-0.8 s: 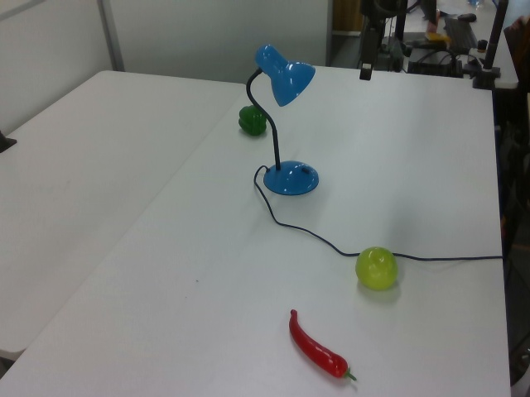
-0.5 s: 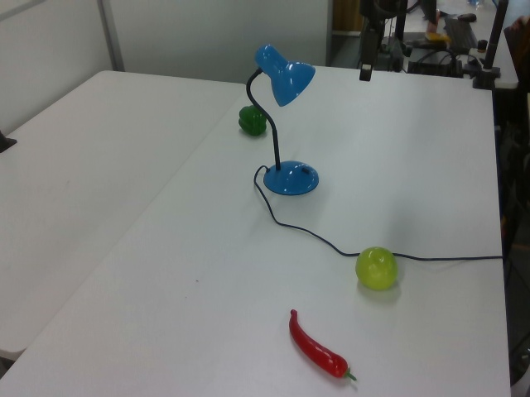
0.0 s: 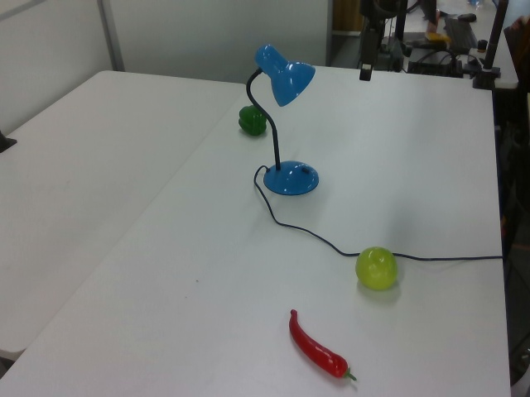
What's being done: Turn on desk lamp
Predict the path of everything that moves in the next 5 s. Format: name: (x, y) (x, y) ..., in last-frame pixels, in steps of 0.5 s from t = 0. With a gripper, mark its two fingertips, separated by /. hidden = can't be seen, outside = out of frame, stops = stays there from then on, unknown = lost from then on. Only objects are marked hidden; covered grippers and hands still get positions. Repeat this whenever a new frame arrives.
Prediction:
gripper: (371, 64)/(365, 79) (371, 66)/(365, 80) (368, 76)/(366, 84) (368, 83)/(367, 86) (368, 93)/(368, 93) (360, 117)/(360, 117) (348, 141)/(348, 141) (332, 153)/(332, 153) (322, 161)/(322, 162) (314, 166)/(314, 166) (310, 164)/(310, 165)

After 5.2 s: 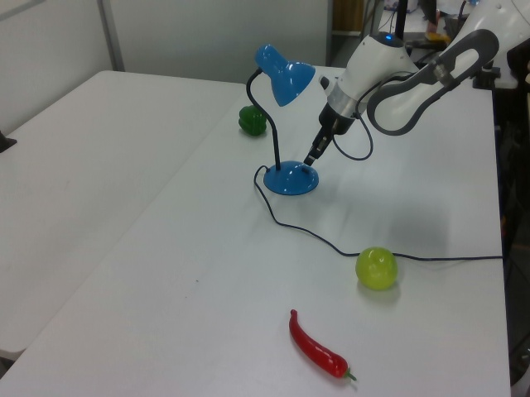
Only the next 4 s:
gripper: (308, 164)/(308, 164) (304, 167)/(304, 167) (302, 168)/(302, 168) (302, 168)/(302, 168) (316, 162)/(316, 162) (352, 153)/(349, 160) (386, 119)/(380, 135) (395, 76)/(381, 90) (385, 60)/(370, 72)

